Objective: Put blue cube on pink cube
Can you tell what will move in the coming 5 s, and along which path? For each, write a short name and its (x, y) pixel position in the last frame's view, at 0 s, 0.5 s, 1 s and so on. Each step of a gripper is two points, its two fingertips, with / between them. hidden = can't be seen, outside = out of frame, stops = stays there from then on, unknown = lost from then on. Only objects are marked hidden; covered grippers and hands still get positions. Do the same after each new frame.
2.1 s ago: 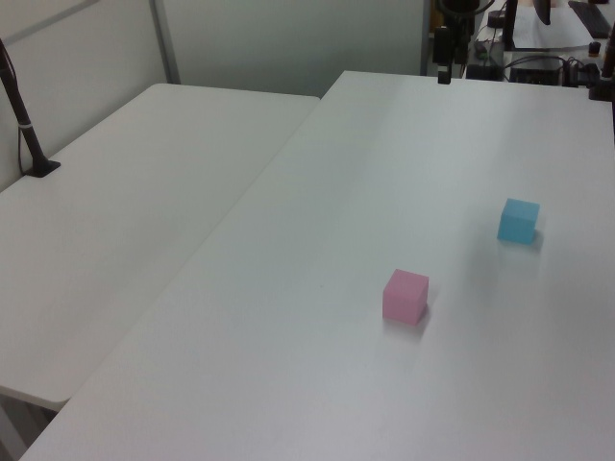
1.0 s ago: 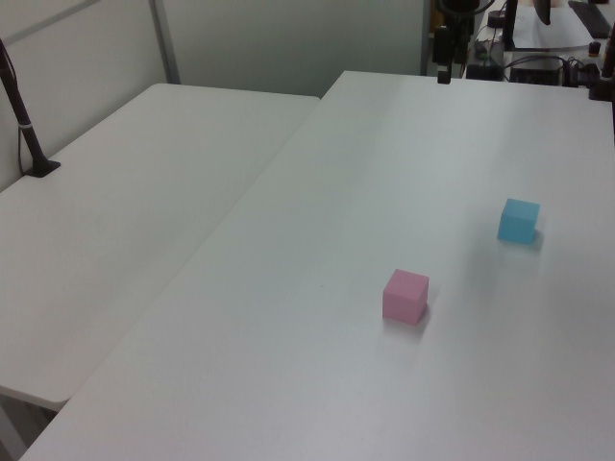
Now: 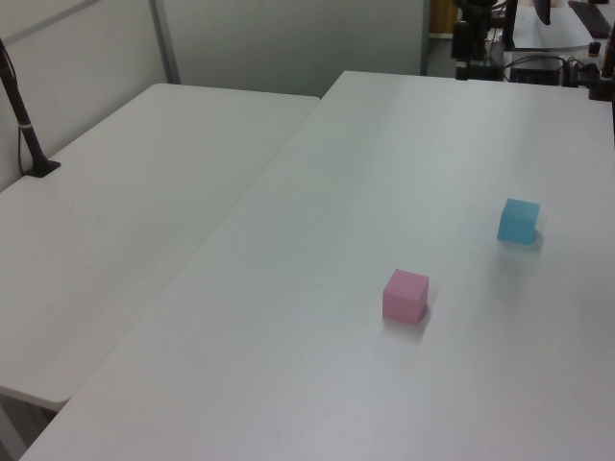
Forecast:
blue cube: (519, 221) (519, 221) (519, 221) (519, 221) (519, 221) (519, 221) (519, 221) (517, 221) (511, 199) (508, 142) (504, 93)
gripper: (479, 62)/(465, 81) (545, 66)/(535, 85) (557, 76)/(551, 95) (541, 137)/(535, 159) (526, 184)/(517, 209) (526, 201)/(516, 226) (524, 213)/(516, 237) (522, 219)/(516, 236) (516, 200)/(510, 217) (513, 149)/(507, 166) (514, 81)/(507, 96)

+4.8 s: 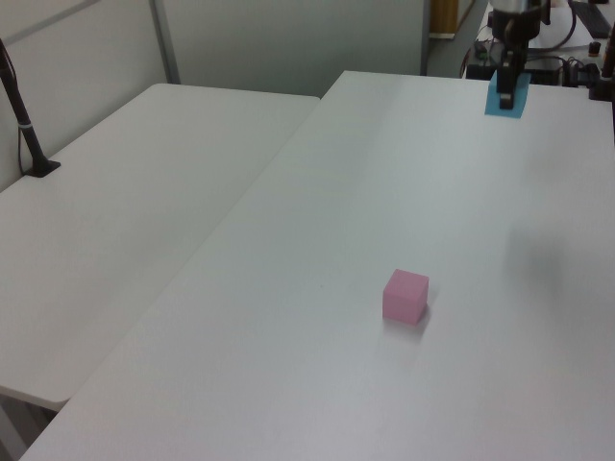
blue cube: (507, 94) (499, 91) (465, 117) (432, 159) (421, 186) (412, 226) (408, 253) (408, 262) (408, 268) stops
gripper: (513, 96)/(506, 111) (506, 89)/(499, 103) (469, 114)/(461, 128) (435, 162)/(424, 179) (429, 175)/(418, 194) (415, 223)/(403, 244) (418, 247)/(405, 267) (417, 253)/(404, 273) (416, 261)/(404, 282) (421, 254)/(403, 286) (420, 242)/(402, 274)

